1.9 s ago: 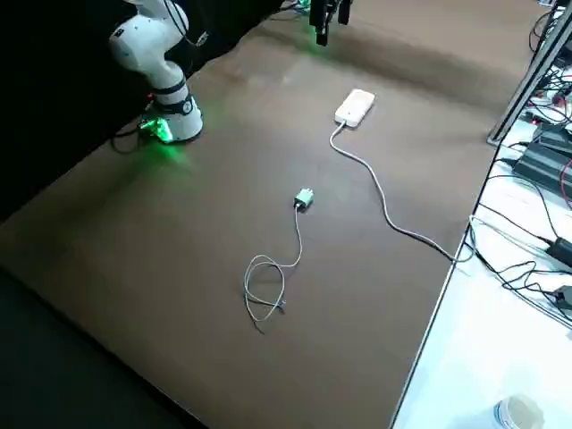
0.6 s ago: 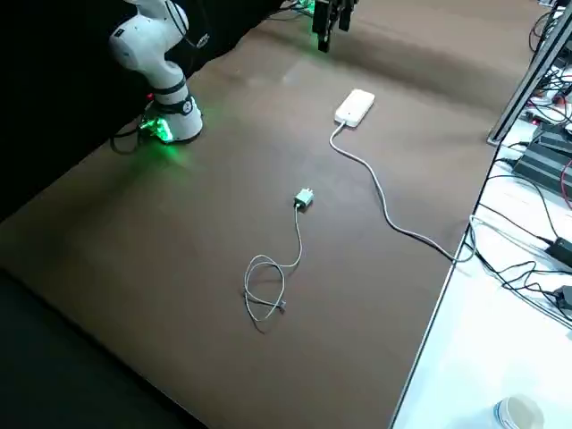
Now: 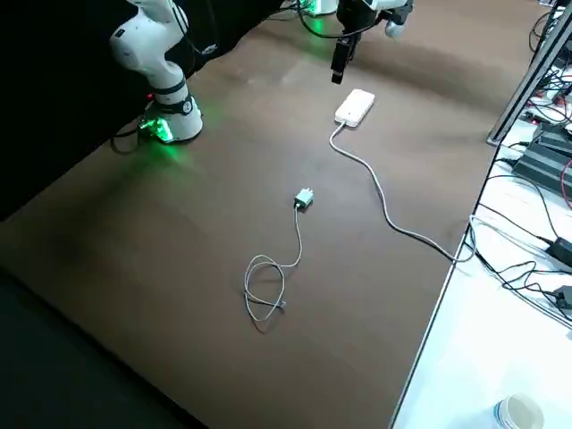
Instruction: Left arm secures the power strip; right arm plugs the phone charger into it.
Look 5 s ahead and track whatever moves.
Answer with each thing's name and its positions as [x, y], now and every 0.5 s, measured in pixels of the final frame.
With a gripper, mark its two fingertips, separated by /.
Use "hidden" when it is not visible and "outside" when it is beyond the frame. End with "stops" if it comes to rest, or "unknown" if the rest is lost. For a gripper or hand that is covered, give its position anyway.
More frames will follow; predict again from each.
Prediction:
left gripper: [336, 81]/[350, 59] [332, 112]/[345, 97] [327, 143]/[340, 134] [315, 168]/[332, 182] [301, 182]/[322, 194] [288, 195]/[313, 204] [289, 200]/[314, 209] [289, 197]/[315, 208] [289, 195]/[316, 206] stops
right gripper: outside outside [438, 2]/[441, 1] [428, 26]/[431, 25] [416, 50]/[418, 48] [402, 72]/[405, 71] [378, 85]/[381, 83] [373, 88]/[376, 86] [369, 91]/[372, 89] [365, 94]/[367, 92] [364, 94]/[366, 92]

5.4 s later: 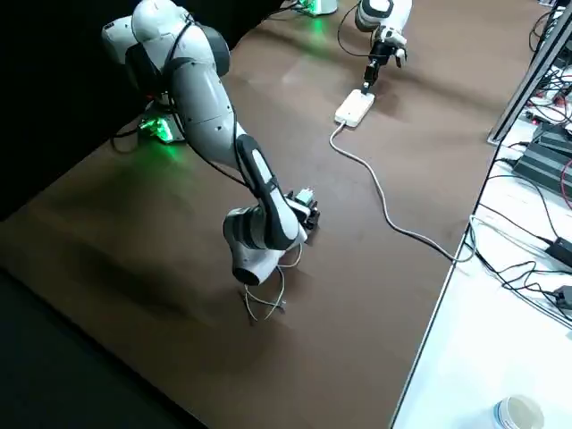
light green phone charger: [304, 198] [304, 198] [304, 198] [304, 198] hidden hidden hidden hidden hidden hidden [380, 65]
left gripper: [291, 192]/[316, 203] [292, 192]/[316, 203] [294, 193]/[314, 202] [296, 194]/[312, 201] [303, 188]/[318, 195] [311, 181]/[325, 188] [319, 174]/[333, 181] [337, 135]/[350, 142] [354, 98]/[367, 105] [365, 83]/[375, 85] [375, 68]/[383, 65]

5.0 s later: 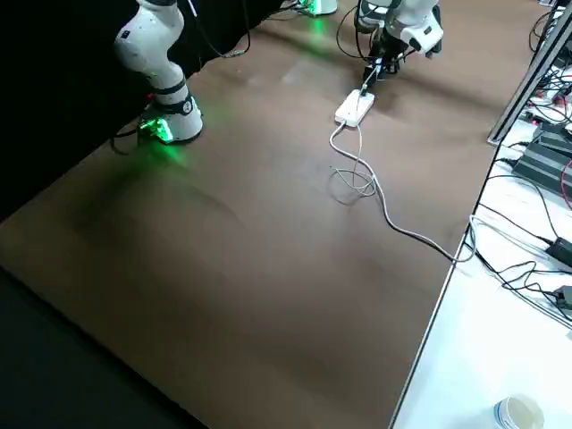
light green phone charger: [380, 65] [378, 61] [376, 58] [369, 67] [362, 78] [354, 89] [352, 93] [351, 97] stops
left gripper: [375, 68]/[383, 65] [374, 64]/[381, 60] [373, 60]/[378, 55] [366, 70]/[372, 64] [358, 81]/[364, 75] [351, 92]/[357, 86] [349, 96]/[355, 89] [348, 99]/[354, 92] stops

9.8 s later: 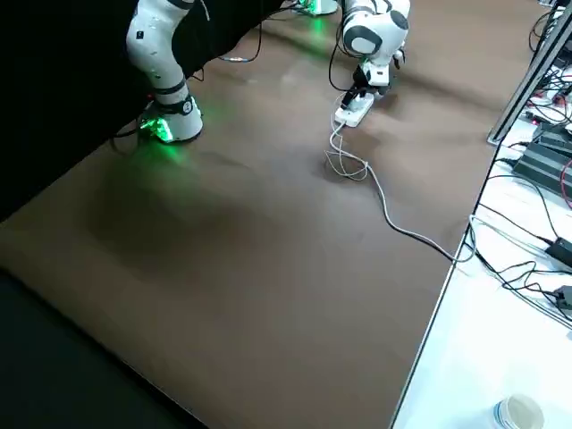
left gripper: [343, 107]/[360, 96] [351, 106]/[367, 91] [359, 104]/[374, 86] [366, 101]/[380, 80] [360, 79]/[377, 58] [354, 57]/[375, 35] [347, 39]/[371, 16] [339, 30]/[363, 7] [332, 26]/[356, 2] [330, 35]/[354, 12] [329, 43]/[351, 21]
right gripper: [362, 95]/[365, 93] [362, 95]/[365, 93] [363, 95]/[365, 93] [364, 94]/[366, 92] [377, 82]/[380, 81] [391, 71]/[393, 69] [406, 56]/[409, 54] [427, 30]/[430, 29] [442, 11]/[446, 10] outside outside

